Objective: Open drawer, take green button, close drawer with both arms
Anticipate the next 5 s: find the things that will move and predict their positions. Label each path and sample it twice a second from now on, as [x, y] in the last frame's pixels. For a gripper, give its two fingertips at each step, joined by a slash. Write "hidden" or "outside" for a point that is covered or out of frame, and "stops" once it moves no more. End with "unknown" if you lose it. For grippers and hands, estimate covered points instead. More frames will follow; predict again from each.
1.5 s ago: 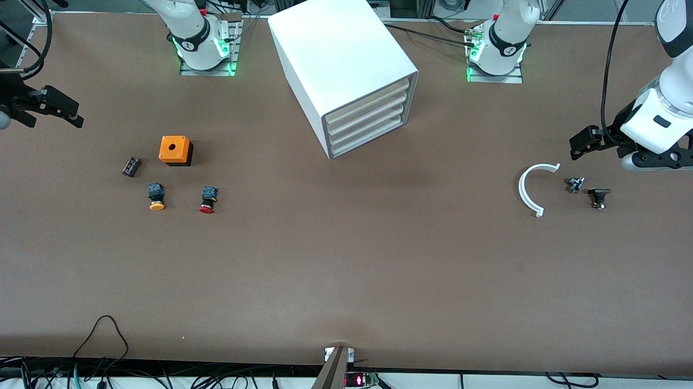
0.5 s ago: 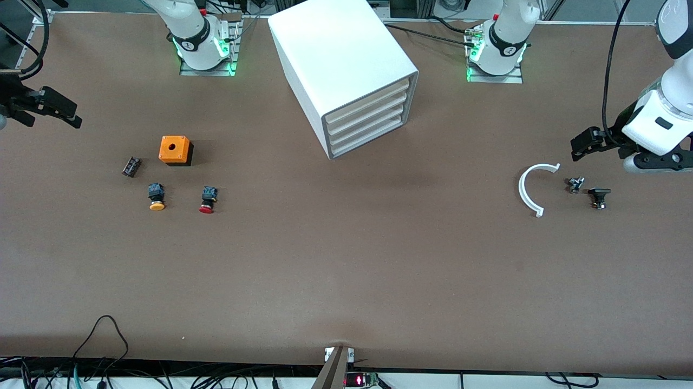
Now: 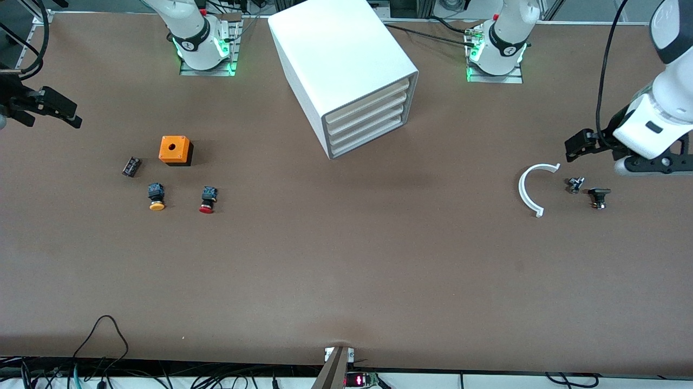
white drawer: [351, 108] [351, 108] [351, 108] [351, 108] [351, 108] [351, 108] [351, 109] [355, 114] [378, 140] stops
robot's left gripper: [568, 158]/[611, 157] [537, 170]/[576, 171] [465, 158]/[493, 159] [407, 136]/[432, 139] [386, 123]/[407, 130] [379, 117]/[400, 127] [379, 118]/[398, 128] [385, 128]/[393, 133] [410, 159]/[415, 162] [415, 170]/[433, 178] [493, 187]/[521, 197]
robot's right gripper: [34, 123]/[78, 125] [37, 116]/[80, 118] [40, 116]/[82, 118] [41, 114]/[84, 116] [41, 114]/[84, 116] [41, 115]/[84, 116] [41, 115]/[84, 116] [46, 119]/[88, 120] [55, 127]/[96, 128] [82, 147]/[118, 145] [134, 178]/[171, 171]

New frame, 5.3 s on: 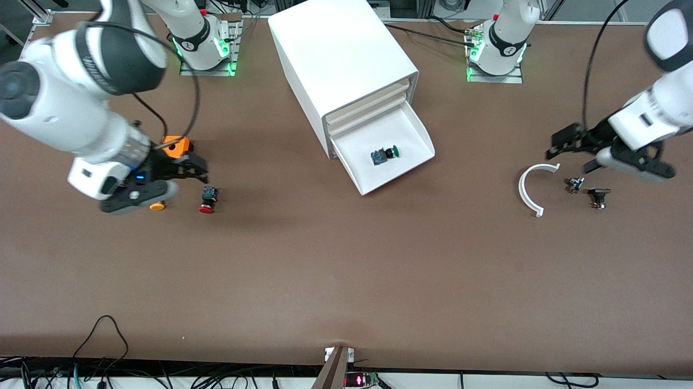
green push button: [384, 155] [384, 155] [384, 155] [384, 155] [384, 155] [384, 155] [384, 155] [383, 159] [379, 169] [375, 178] [353, 202]
robot's left gripper: [549, 156]/[584, 168] [584, 135]/[627, 141] [588, 142]/[632, 149] [587, 143]/[633, 150] [587, 143]/[632, 150] [587, 143]/[632, 150] [587, 143]/[632, 149] [587, 143]/[632, 149] [586, 143]/[631, 149] [584, 142]/[629, 150] [573, 146]/[616, 154]
robot's right gripper: [169, 193]/[206, 181] [283, 182]/[313, 159] [356, 183]/[364, 153] [372, 176]/[370, 146] [381, 170]/[376, 142] [380, 172]/[374, 146] [382, 175]/[376, 149] [380, 175]/[375, 156] [381, 173]/[378, 161] [380, 180]/[379, 168] [332, 216]/[338, 204]

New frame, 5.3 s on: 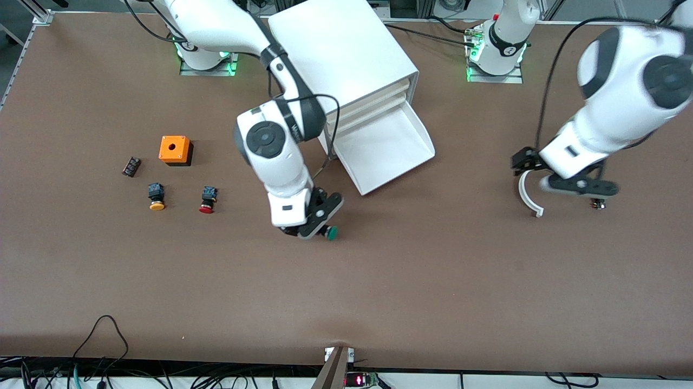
white drawer: [380, 144] [380, 144] [371, 133] [362, 122] [353, 112] stops
green push button: [324, 229] [280, 233] [267, 223] [255, 212] [243, 201] stops
robot's left gripper: [514, 173]/[552, 178] [446, 199]/[476, 198] [412, 185]/[439, 180] [400, 172]/[425, 166] [373, 142]/[399, 140] [376, 136]/[401, 134] [376, 133]/[401, 131] [407, 171]/[432, 164] [488, 157]/[522, 154] [577, 133]/[617, 131] [571, 139]/[612, 138]
robot's right gripper: [305, 233]/[316, 222] [265, 230]/[279, 224] [253, 205]/[266, 205] [233, 194]/[245, 196] [232, 194]/[249, 197] [218, 200]/[247, 206] [178, 199]/[210, 207] [123, 191]/[162, 196] [33, 152]/[79, 152] [38, 146]/[83, 146] [37, 127]/[79, 129]

